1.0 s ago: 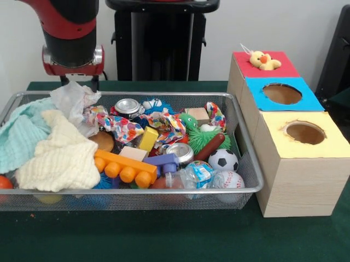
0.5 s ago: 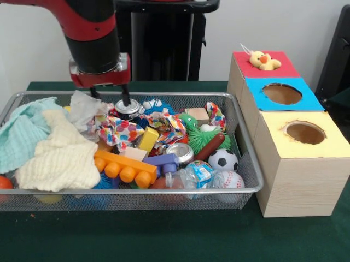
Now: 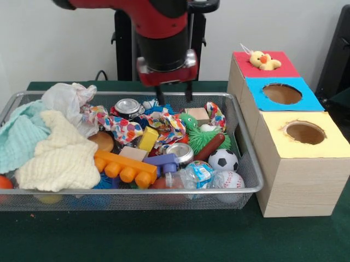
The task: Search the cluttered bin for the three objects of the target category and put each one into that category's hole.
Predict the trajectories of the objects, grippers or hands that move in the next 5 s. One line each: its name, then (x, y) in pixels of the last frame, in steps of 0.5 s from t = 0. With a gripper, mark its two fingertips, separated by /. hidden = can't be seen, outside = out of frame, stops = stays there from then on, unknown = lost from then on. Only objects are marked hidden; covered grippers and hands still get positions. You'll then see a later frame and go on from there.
white plastic bag: (70, 107) (69, 107) (69, 107) (69, 107) (68, 107) (65, 105) (66, 106) (56, 101) (44, 96) (32, 94) (34, 96)
crumpled polka-dot paper: (166, 128) (166, 128) (166, 128) (164, 129) (160, 132) (150, 135) (145, 135) (124, 140) (102, 133) (77, 123) (82, 127)
crushed dark soda can: (127, 110) (127, 110) (127, 110) (126, 109) (121, 109) (116, 107) (114, 105) (92, 100) (102, 105) (125, 112) (125, 112)
wooden cube: (197, 117) (197, 117) (197, 117) (193, 116) (196, 117) (195, 117) (189, 117) (185, 119) stops
green spiky toy: (208, 140) (208, 140) (208, 140) (208, 140) (205, 139) (197, 139) (189, 138) stops
gripper: (182, 103)/(162, 107) (221, 93)/(203, 95) (208, 112)/(191, 113) (196, 124)/(179, 124) (181, 137)/(164, 138) (168, 144)/(152, 145) (157, 143)/(142, 144) (115, 144)/(101, 144) (82, 139)/(68, 136) (48, 119)/(30, 114) (45, 109)/(26, 103)

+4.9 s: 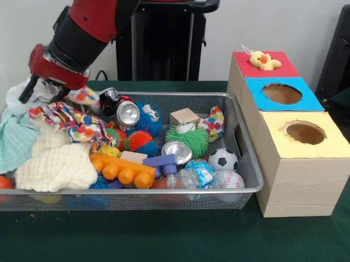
white plastic bag: (32, 96) (43, 97) (68, 99) (74, 99) stops
crumpled polka-dot paper: (81, 126) (89, 131) (96, 136) (97, 138) stops
crushed silver can: (177, 153) (177, 153) (177, 153) (177, 153) (177, 153) (177, 153) (177, 153) (176, 153) (176, 153) (169, 147) (165, 140)
orange building block: (122, 170) (122, 170) (122, 171) (122, 171) (122, 171) (122, 171) (122, 171) (122, 171) (122, 172) (122, 173) (110, 168)
purple building block: (161, 164) (161, 164) (161, 164) (161, 164) (161, 164) (161, 164) (161, 164) (161, 165) (162, 166) (161, 163) (154, 150)
crushed plastic bottle: (195, 178) (195, 178) (195, 178) (195, 178) (195, 178) (195, 178) (195, 178) (193, 177) (191, 175) (191, 179) (186, 182)
small soccer ball: (223, 162) (223, 162) (223, 162) (223, 162) (223, 162) (223, 162) (223, 162) (224, 161) (223, 164) (218, 161) (208, 160)
gripper: (92, 142)/(78, 140) (57, 126)/(40, 122) (42, 109)/(23, 103) (72, 121)/(52, 116) (125, 132)/(106, 131) (168, 133)/(149, 135) (189, 133)/(170, 136) (198, 135)/(177, 137) (208, 145)/(187, 148) (232, 170)/(212, 174) (234, 181)/(214, 184)

